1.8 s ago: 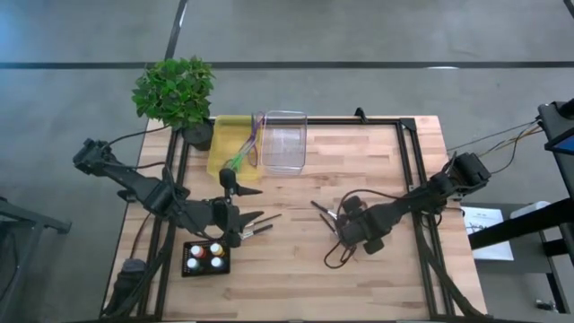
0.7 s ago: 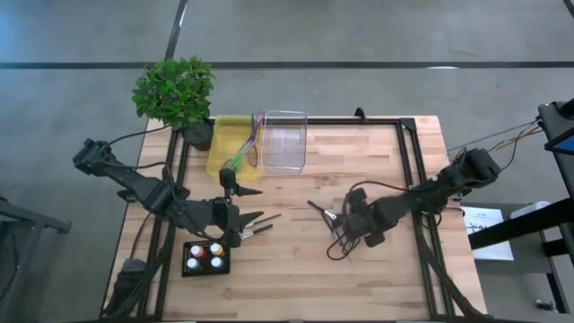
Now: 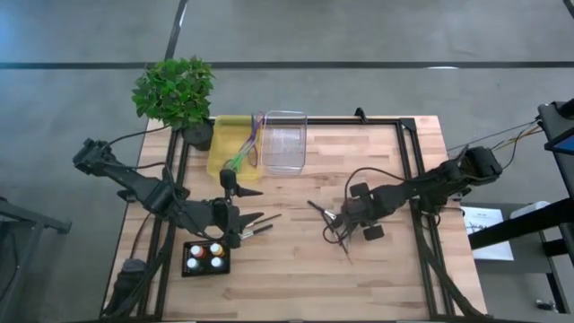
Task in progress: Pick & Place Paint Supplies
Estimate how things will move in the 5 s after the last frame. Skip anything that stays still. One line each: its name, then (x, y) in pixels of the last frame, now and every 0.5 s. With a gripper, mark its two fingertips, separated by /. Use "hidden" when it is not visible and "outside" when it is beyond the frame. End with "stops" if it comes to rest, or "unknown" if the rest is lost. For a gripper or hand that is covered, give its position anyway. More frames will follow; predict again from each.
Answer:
red-handled scissors: (342, 235) (339, 230) (338, 230) (337, 224) (325, 210) (320, 205) (319, 203) (318, 203) (318, 202) (317, 202) (318, 197)
robot's left gripper: (263, 193)/(264, 212) (263, 193)/(264, 213) (264, 197)/(264, 217) (270, 207)/(270, 227) (282, 204)/(286, 223) (301, 201)/(305, 219) (310, 191)/(315, 208) (303, 186)/(308, 203) (306, 199)/(309, 217) (312, 194)/(316, 208) (314, 201)/(314, 202)
robot's right gripper: (360, 219)/(358, 212) (360, 221)/(360, 219) (359, 225)/(359, 225) (345, 217)/(345, 216) (332, 204)/(332, 204) (329, 197)/(329, 197) (328, 196)/(329, 196) (328, 195)/(328, 195) (328, 195)/(328, 195) (326, 196)/(326, 196) (325, 200)/(327, 196)

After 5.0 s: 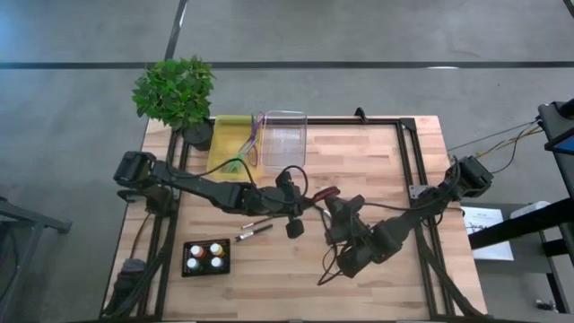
red-handled scissors: (318, 197) (305, 181) (258, 146) (247, 137) (242, 135) (241, 139) (233, 149) (228, 147) stops
robot's left gripper: (314, 201)/(314, 202) (302, 184)/(302, 186) (254, 152)/(256, 153) (243, 142)/(244, 142) (238, 139)/(239, 140) (236, 137)/(241, 140) (255, 139)/(260, 143) (274, 204)/(270, 211) (224, 301)/(220, 306) (211, 291)/(211, 298) (213, 288)/(214, 295)
robot's right gripper: (325, 200)/(327, 196) (330, 214)/(335, 205) (334, 226)/(339, 216) (334, 226)/(340, 216) (335, 226)/(340, 216) (335, 226)/(340, 216) (332, 233)/(336, 222) (327, 232)/(331, 219) (334, 224)/(338, 213) (341, 219)/(345, 209) (339, 225)/(342, 215)

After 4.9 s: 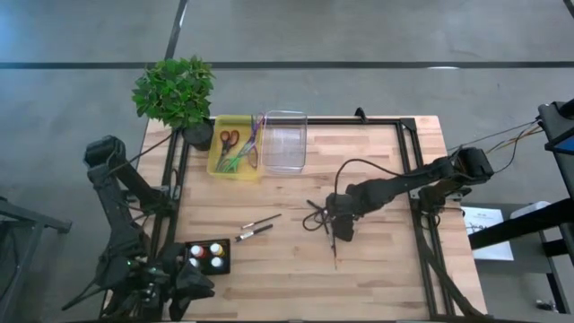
black fan brush: (325, 212) (322, 211) (311, 204) (289, 177) (282, 144) (285, 144) (291, 153) stops
robot's right gripper: (338, 224)/(341, 214) (336, 225)/(338, 219) (331, 222)/(331, 222) (301, 180)/(301, 180) (294, 150)/(294, 150) (294, 146)/(294, 145) (292, 147)/(296, 140) (318, 176)/(322, 166) (341, 241)/(346, 230) (339, 250)/(348, 244) (337, 269)/(346, 261)

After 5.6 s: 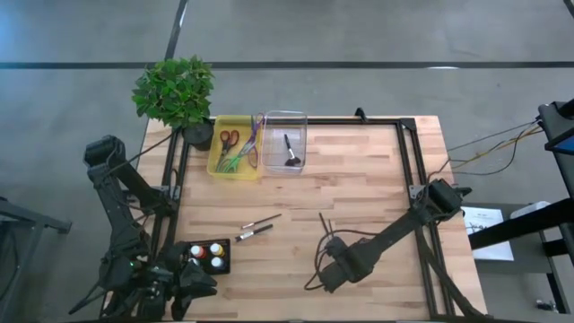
thin orange-tipped paintbrush: (335, 244) (335, 244) (335, 244) (333, 245) (329, 239) (328, 228) hidden (297, 183) (281, 205) (282, 213) (282, 214)
small black paintbrush: (326, 230) (326, 230) (326, 230) (321, 231) (307, 237) (299, 242) stops
robot's right gripper: (339, 269)/(348, 261) (338, 270)/(347, 263) (337, 270)/(347, 263) (344, 268)/(345, 267) (346, 256)/(346, 256) (333, 221)/(333, 220) (323, 197)/(323, 197) (306, 161)/(307, 161) (298, 144)/(298, 144) (284, 209)/(284, 209) (266, 221)/(266, 214)

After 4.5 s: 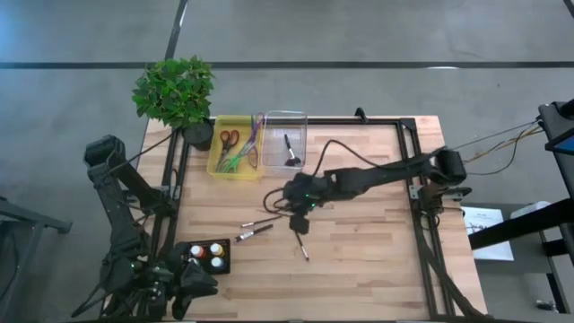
thin orange-tipped paintbrush: (282, 213) (282, 214) (282, 214) (282, 214) (282, 213) (282, 210) (283, 208) hidden hidden (289, 134) (291, 144)
robot's right gripper: (284, 209)/(284, 209) (266, 221)/(266, 214) (260, 216)/(260, 212) (261, 211)/(261, 208) (262, 215)/(263, 208) (266, 212)/(266, 211) (264, 208)/(264, 208) (260, 181)/(260, 181) (264, 123)/(264, 122) (277, 115)/(277, 115) (285, 123)/(285, 123)

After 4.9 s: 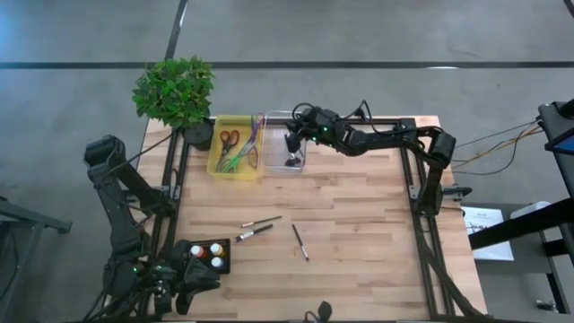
thin orange-tipped paintbrush: (291, 144) (287, 144) (283, 145) stops
small black paintbrush: (300, 242) (300, 242) (300, 242) (300, 242) (300, 242) (300, 242) (300, 242) (297, 244) (296, 245) (309, 221) (325, 182)
robot's right gripper: (284, 122)/(284, 122) (284, 127)/(285, 125) (285, 152)/(290, 144) (308, 229)/(312, 219) (298, 262)/(303, 252) (301, 260)/(308, 251) (306, 260)/(312, 252) (308, 257)/(309, 257) (308, 257)/(309, 256) (312, 242)/(312, 242) (317, 167)/(317, 167)

